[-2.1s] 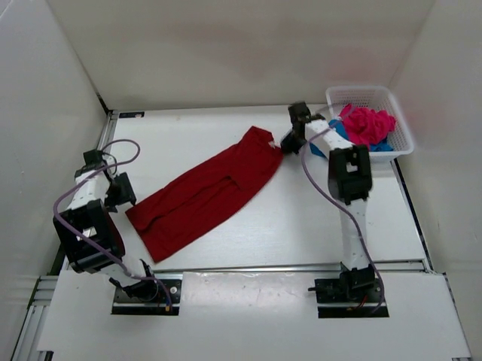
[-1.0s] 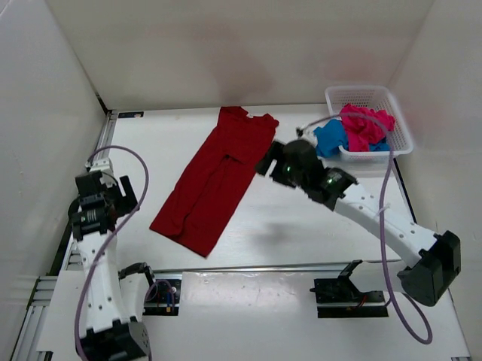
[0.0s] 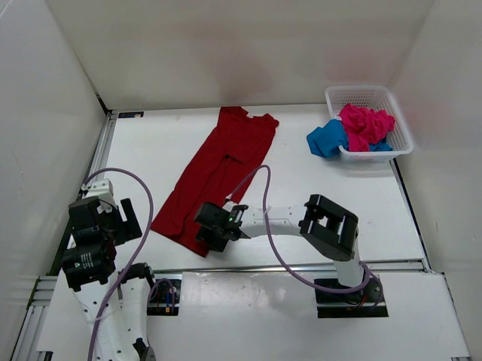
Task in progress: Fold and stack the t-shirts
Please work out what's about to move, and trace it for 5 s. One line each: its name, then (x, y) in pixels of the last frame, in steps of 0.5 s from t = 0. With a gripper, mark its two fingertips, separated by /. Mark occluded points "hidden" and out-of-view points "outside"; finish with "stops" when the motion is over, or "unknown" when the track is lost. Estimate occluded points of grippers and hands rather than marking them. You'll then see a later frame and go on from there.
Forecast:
dark red t-shirt: (217, 180) (218, 180) (232, 189) (235, 193) (235, 193) (234, 194) (232, 196) (231, 196) (231, 196) (233, 183) (233, 171)
robot's left gripper: (107, 232)/(134, 224) (115, 232)/(142, 225) (154, 228)/(175, 230) (174, 240)/(192, 254) (184, 237)/(197, 248) (190, 247)/(192, 250) (180, 248)/(192, 261) (181, 257)/(191, 269) (189, 264)/(189, 264) (193, 233)/(193, 233) (201, 186)/(201, 186)
robot's right gripper: (198, 240)/(209, 247) (214, 239)/(214, 239) (250, 261)/(255, 262) (251, 263)/(261, 263) (250, 258)/(260, 258) (250, 259)/(250, 259) (249, 259)/(254, 259) (246, 264)/(254, 263) (250, 267)/(250, 267) (245, 230)/(245, 230) (258, 189)/(258, 189)

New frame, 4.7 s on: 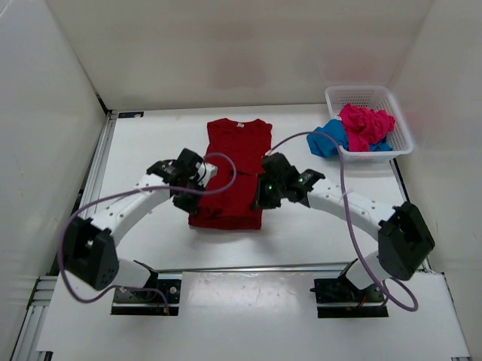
dark red t-shirt: (233, 175) (233, 168) (234, 167) (234, 167) (234, 167) (234, 164) (234, 161) (235, 161) (234, 173) (234, 185) (241, 205)
robot's left gripper: (194, 214)/(194, 214) (200, 175)/(200, 175) (204, 170)/(206, 170) (183, 149)/(201, 151) (163, 165)/(181, 166) (162, 172)/(181, 173) (167, 176)/(185, 176) (188, 184)/(206, 186) (195, 189)/(198, 189) (195, 210)/(195, 210) (175, 226)/(188, 235)
robot's right gripper: (251, 207)/(251, 207) (259, 182)/(259, 182) (263, 178)/(263, 178) (258, 169)/(259, 169) (228, 188)/(228, 188) (228, 176)/(228, 176) (239, 149)/(239, 149) (256, 146)/(269, 148) (247, 197)/(259, 202) (260, 217)/(260, 217) (273, 254)/(284, 256)

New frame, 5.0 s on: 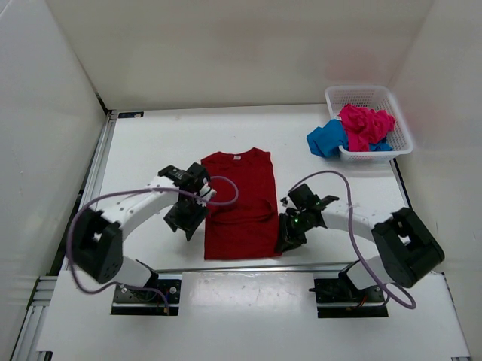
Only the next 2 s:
robot's left gripper: (177, 231)/(190, 239) (192, 205)/(205, 217) (203, 206)/(216, 219) (208, 212)/(211, 215) (212, 206)/(213, 207)
robot's right gripper: (274, 250)/(278, 251) (273, 214)/(287, 217) (269, 209)/(280, 212) (269, 212)/(276, 214) (272, 210)/(272, 210)

